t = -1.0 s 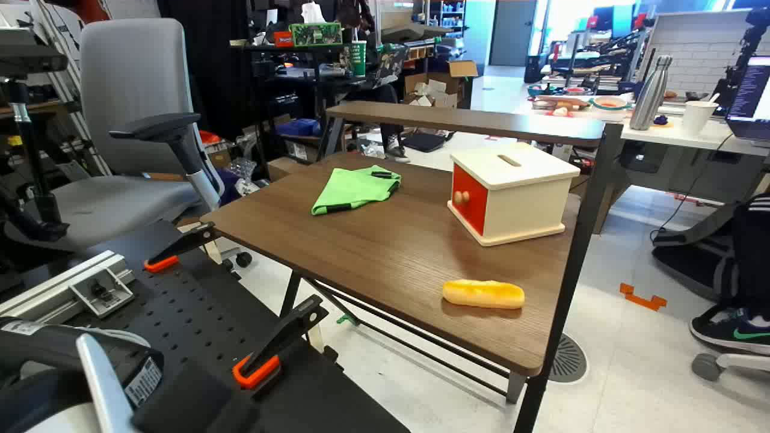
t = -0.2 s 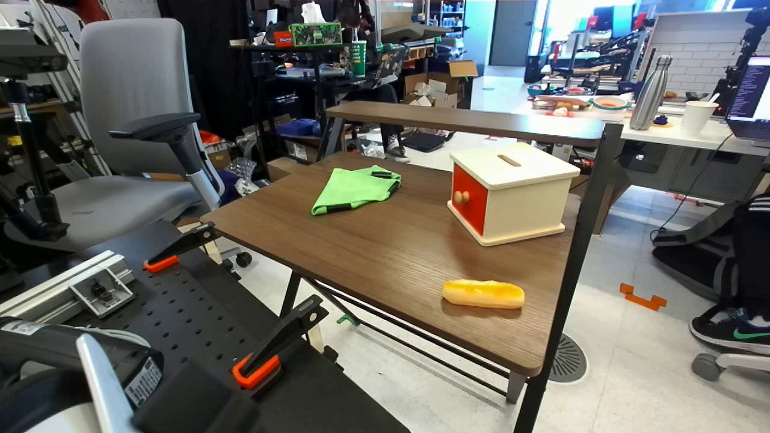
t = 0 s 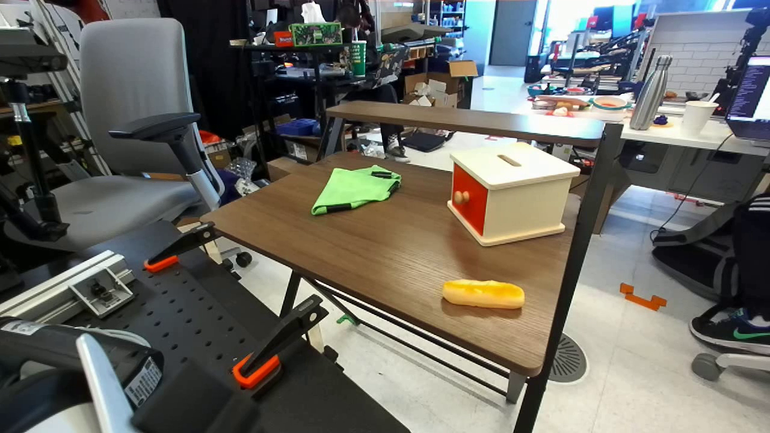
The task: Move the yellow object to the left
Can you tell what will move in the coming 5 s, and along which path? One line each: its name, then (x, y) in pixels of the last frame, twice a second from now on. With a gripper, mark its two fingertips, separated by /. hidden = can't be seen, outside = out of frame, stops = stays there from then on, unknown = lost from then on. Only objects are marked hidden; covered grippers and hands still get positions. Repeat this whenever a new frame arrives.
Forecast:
yellow toy bread roll: (484, 293) (484, 293) (484, 293) (484, 293) (484, 293) (484, 293) (484, 293) (484, 293) (486, 287) (469, 216) (395, 142)
black two-finger gripper: outside outside (371, 64)/(409, 76) (411, 152)/(450, 180) (453, 209)/(496, 247) (478, 254)/(523, 300) (480, 274)/(523, 322) (482, 281)/(514, 318) (490, 279)/(506, 300) (473, 210)/(488, 226) (398, 139)/(415, 149)

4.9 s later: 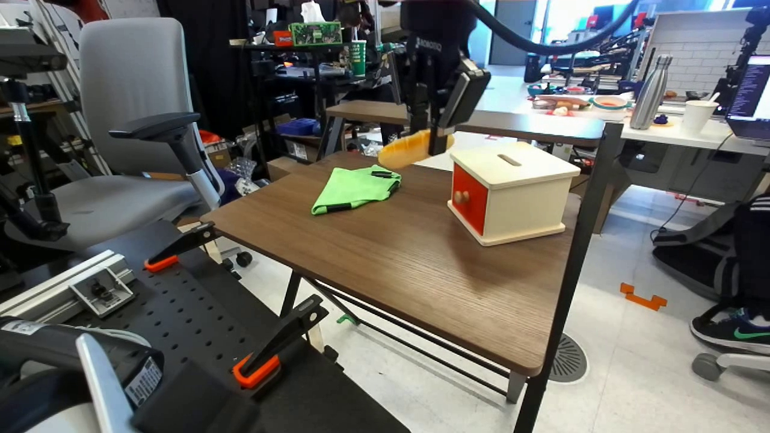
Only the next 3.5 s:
yellow toy bread roll: (415, 147) (338, 130) (331, 138) (377, 137) (411, 159) (424, 176) (423, 189) (421, 192)
black two-finger gripper: (420, 143)/(437, 154) (338, 126)/(357, 134) (330, 135)/(346, 141) (375, 134)/(392, 139) (410, 155)/(426, 160) (422, 173)/(438, 178) (420, 185)/(436, 190) (415, 188)/(436, 194)

